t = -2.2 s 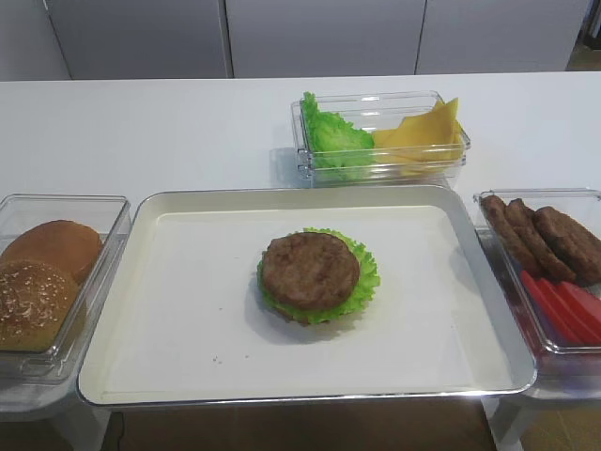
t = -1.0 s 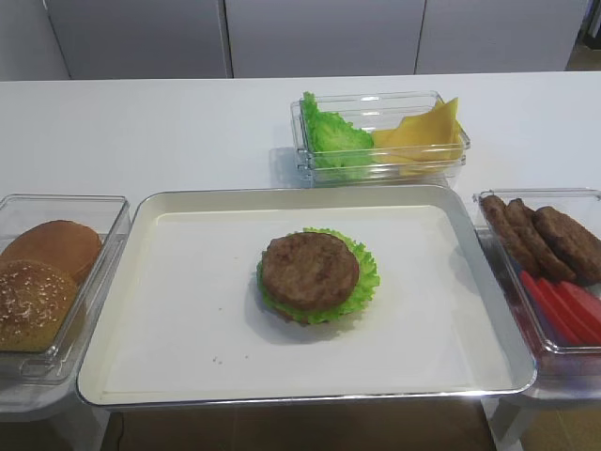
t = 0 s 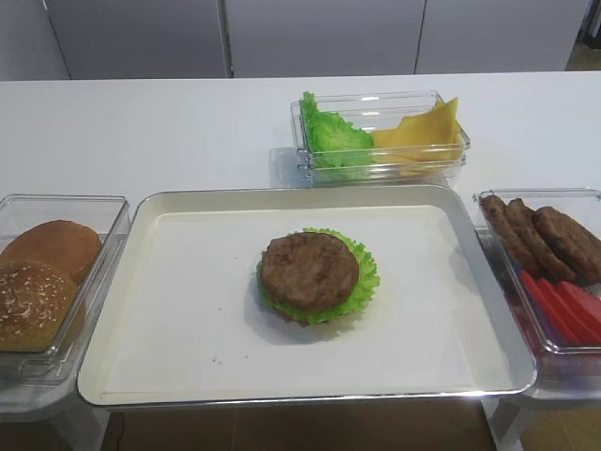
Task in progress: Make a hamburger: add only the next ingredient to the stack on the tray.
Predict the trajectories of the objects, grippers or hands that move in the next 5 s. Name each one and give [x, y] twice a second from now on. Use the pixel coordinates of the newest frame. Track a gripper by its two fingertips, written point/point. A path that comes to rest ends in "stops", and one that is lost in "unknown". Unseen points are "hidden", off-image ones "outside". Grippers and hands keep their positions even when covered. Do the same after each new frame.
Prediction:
sesame top bun: [27, 306] [27, 306] [27, 306] [27, 306] [27, 305] [28, 303] [29, 300] [1, 171] [46, 79] [144, 131] [241, 183]
robot's left gripper: outside outside outside outside outside outside outside outside [39, 72]/[42, 68] [166, 118]/[169, 115] [237, 183]/[239, 181]

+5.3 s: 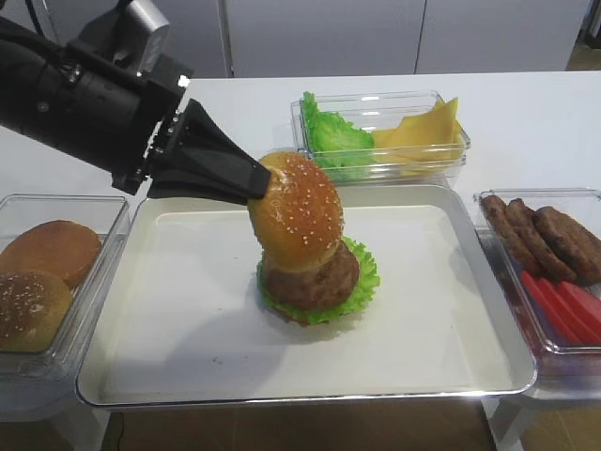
sesame top bun: [296, 212] [309, 213] [313, 228] [316, 220] [315, 225] [318, 227] [320, 224] [321, 231] [321, 238] [318, 243] [312, 245]
robot's left gripper: [279, 200]/[282, 198] [294, 203]/[296, 200] [297, 217]/[300, 215] [302, 211]/[304, 208] [300, 218]/[302, 215] [303, 219]/[305, 217] [308, 207]/[310, 204] [309, 224]/[311, 222] [304, 234]/[306, 232] [294, 247]/[307, 236] [279, 253]/[299, 239]

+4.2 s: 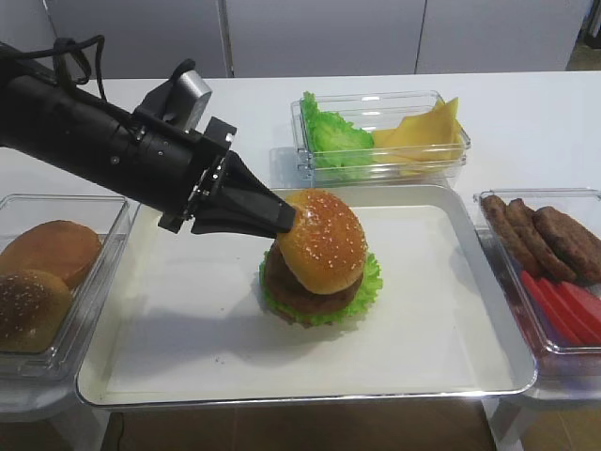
sesame top bun: [321, 241] [316, 243] [312, 246] [311, 248] [312, 250] [314, 253] [314, 255] [313, 258] stops
robot's left gripper: [302, 237]/[305, 235] [289, 248]/[307, 233] [278, 255]/[298, 240] [275, 258]/[301, 239] [270, 262]/[299, 241] [279, 264]/[310, 245] [270, 268]/[302, 252] [251, 231]/[287, 220] [91, 172]/[140, 178] outside outside

